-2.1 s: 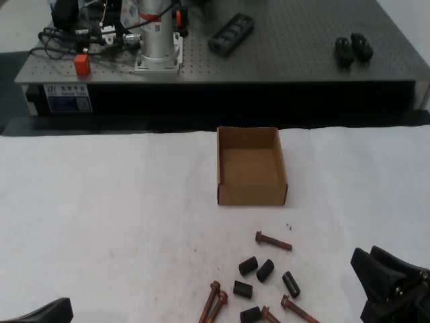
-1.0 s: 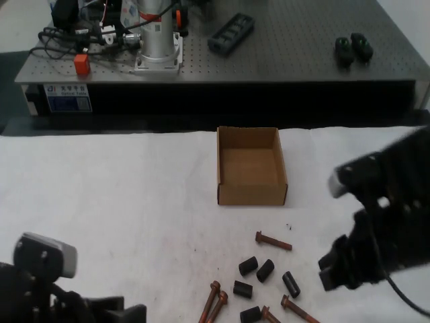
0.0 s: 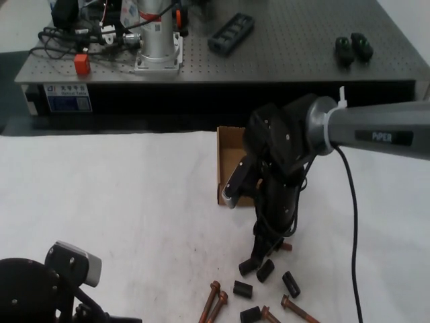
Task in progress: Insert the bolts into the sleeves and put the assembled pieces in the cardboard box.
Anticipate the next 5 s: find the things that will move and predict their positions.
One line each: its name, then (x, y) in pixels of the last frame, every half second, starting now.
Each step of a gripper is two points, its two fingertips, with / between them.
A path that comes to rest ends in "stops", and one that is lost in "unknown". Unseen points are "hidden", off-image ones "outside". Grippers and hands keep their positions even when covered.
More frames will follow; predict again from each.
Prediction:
copper bolt: (273, 241) (281, 237) (318, 215) (385, 265) (394, 268) (396, 257) (368, 189) (339, 121) (304, 94) (290, 120) (274, 124)
black sleeve: (248, 266) (248, 266) (248, 266) (248, 267) (250, 274) (252, 272) (260, 234) (268, 196) (277, 173) (277, 178) (267, 157)
black sleeve: (243, 289) (243, 289) (243, 289) (242, 290) (242, 296) (241, 300) stops
left gripper: (136, 320)/(140, 322) (152, 300)/(157, 308) (210, 228)/(223, 250) (245, 251)/(260, 259) (247, 263)/(257, 273) (251, 265)/(256, 278) (261, 227)/(266, 242) (271, 188)/(276, 205) (283, 167)/(287, 185) (283, 171)/(287, 189) (270, 153)/(276, 164)
right gripper: (269, 251)/(277, 235) (275, 237)/(281, 230) (310, 210)/(318, 205) (377, 255)/(385, 251) (385, 257)/(395, 252) (387, 245)/(397, 240) (362, 179)/(371, 170) (337, 112)/(346, 100) (303, 82)/(311, 68) (288, 106)/(295, 91) (310, 131)/(316, 117)

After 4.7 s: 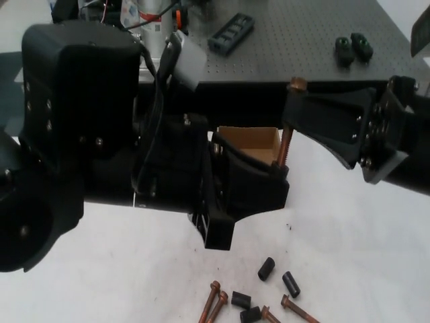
copper bolt: (288, 129) (266, 121) (251, 120) (262, 147) (268, 165) (275, 174) (275, 175) stops
black sleeve: (277, 182) (261, 141) (251, 114) (262, 141) (268, 161) (275, 172) (274, 173) stops
black sleeve: (291, 284) (291, 284) (291, 284) (291, 284) (291, 284) (291, 284) (292, 283) (292, 283) (304, 292) hidden hidden
left gripper: (283, 175)/(287, 192) (261, 138)/(268, 145) (246, 114)/(256, 114) (257, 142)/(267, 141) (258, 156)/(272, 154) (246, 163)/(265, 161) (221, 180)/(240, 181) (196, 196)/(214, 201) (197, 237)/(212, 244) (201, 277)/(215, 286) (199, 296)/(212, 304)
right gripper: (285, 116)/(292, 101) (326, 141)/(332, 128) (363, 174)/(367, 163) (369, 230)/(374, 218) (343, 253)/(354, 237) (311, 251)/(326, 233) (302, 265)/(315, 253) (292, 279)/(305, 272) (299, 294)/(311, 289) (321, 282)/(332, 278) (337, 262)/(347, 258)

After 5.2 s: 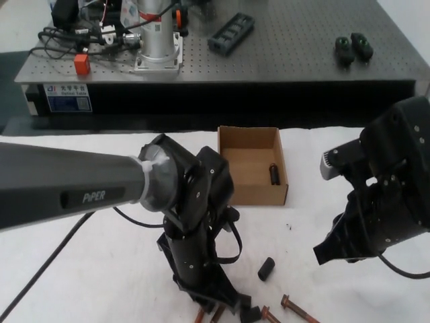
copper bolt: (204, 306) (223, 245) (242, 185) (258, 136) (261, 136) (263, 145) (264, 157) (265, 169) (254, 170) (246, 170) (245, 170)
black sleeve: hidden hidden hidden (260, 200) (260, 181) (261, 173) (262, 168) (263, 164) (254, 166) (245, 166) (245, 166)
left gripper: (199, 301)/(210, 308) (222, 234)/(230, 243) (245, 168)/(251, 178) (264, 115)/(267, 126) (267, 115)/(270, 125) (257, 129)/(261, 139) (245, 145)/(249, 155) (232, 162)/(237, 172) stops
right gripper: (341, 256)/(350, 252) (309, 239)/(317, 231) (278, 222)/(283, 210) (253, 204)/(257, 189) (252, 185)/(257, 171) (254, 176)/(260, 166) (256, 170)/(265, 164) (258, 164)/(269, 162) (257, 147)/(278, 147) (306, 249)/(323, 243) (288, 314)/(304, 308)

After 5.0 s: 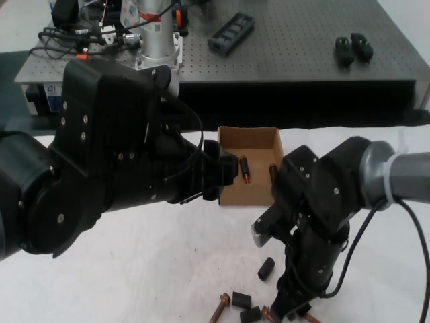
copper bolt: (301, 312) (324, 306) (381, 289) (404, 286) (406, 287) (403, 273) (374, 139) (343, 96) (332, 101) (327, 119) (309, 121)
black sleeve: (266, 269) (266, 269) (266, 269) (266, 269) (267, 270) (269, 271) hidden (301, 183) (305, 184) (310, 184) (300, 165)
left gripper: (230, 161)/(235, 171) (238, 182)/(244, 192) (255, 236)/(265, 245) (254, 258)/(268, 274) (261, 265)/(271, 275) (265, 268)/(274, 276) (278, 160)/(288, 170) (301, 170)/(305, 185) (309, 172)/(312, 189) (315, 173)/(317, 190) (302, 157)/(306, 170)
right gripper: (288, 314)/(304, 308) (318, 308)/(327, 301) (374, 284)/(384, 277) (397, 279)/(406, 273) (400, 279)/(409, 273) (393, 268)/(403, 260) (367, 138)/(376, 128) (337, 91)/(344, 77) (327, 96)/(334, 80) (323, 112)/(330, 96) (332, 131)/(338, 116)

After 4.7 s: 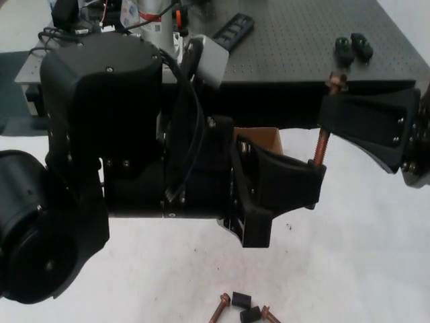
copper bolt: (325, 126) (299, 119) (273, 111) (259, 121) (262, 157) (263, 173) (263, 175) (263, 176) (263, 176) hidden (263, 176)
black sleeve: (312, 184) (292, 152) (271, 120) (259, 116) (262, 155) (263, 171) (263, 173) (263, 174) (263, 174) hidden (263, 174)
copper bolt: (275, 320) (275, 320) (275, 320) (275, 320) (275, 320) hidden hidden hidden (347, 303) (420, 291) (428, 293)
left gripper: (317, 174)/(319, 190) (292, 145)/(298, 156) (268, 117)/(276, 121) (252, 115)/(264, 114) (251, 152)/(265, 149) (230, 151)/(247, 149) (195, 125)/(215, 125) (180, 138)/(201, 139) (209, 225)/(225, 231) (244, 299)/(251, 313) (246, 310)/(252, 322)
right gripper: (321, 119)/(328, 103) (340, 139)/(345, 125) (358, 159)/(363, 146) (370, 181)/(374, 169) (373, 203)/(377, 191) (346, 242)/(351, 232) (298, 292)/(306, 285) (280, 317)/(289, 311) (336, 297)/(346, 290) (407, 281)/(416, 272) (415, 282)/(425, 273)

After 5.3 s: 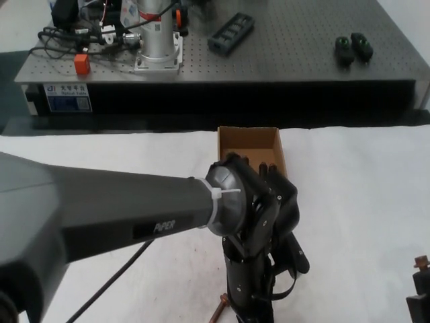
copper bolt: (246, 170) hidden hidden hidden hidden hidden (246, 170) (247, 170) (249, 170) (256, 172) hidden
black sleeve: (245, 166) hidden hidden hidden hidden hidden (245, 166) (247, 167) (250, 167) (257, 170) hidden
copper bolt: (429, 294) (383, 210) (343, 87) (330, 114) (308, 127) (274, 120) (239, 114) (238, 140) (237, 166) (229, 175) hidden
black sleeve: hidden hidden (306, 194) (309, 189) (299, 172) (269, 140) (239, 108) (238, 136) (237, 164) (228, 174) hidden
left gripper: (247, 313)/(252, 322) (261, 223)/(270, 230) (314, 196)/(320, 211) (318, 190)/(324, 204) (305, 174)/(312, 185) (270, 142)/(278, 148) (234, 110)/(245, 110) (230, 132)/(245, 132) (227, 155)/(245, 154) (228, 131)/(248, 130) outside
right gripper: (416, 283)/(425, 275) (374, 203)/(380, 192) (339, 78)/(347, 62) (324, 101)/(332, 83) (328, 131)/(335, 114) (358, 172)/(364, 157) (388, 213)/(392, 201) (388, 215)/(393, 202) (389, 216)/(393, 203) (329, 246)/(335, 237) (251, 278)/(273, 291)

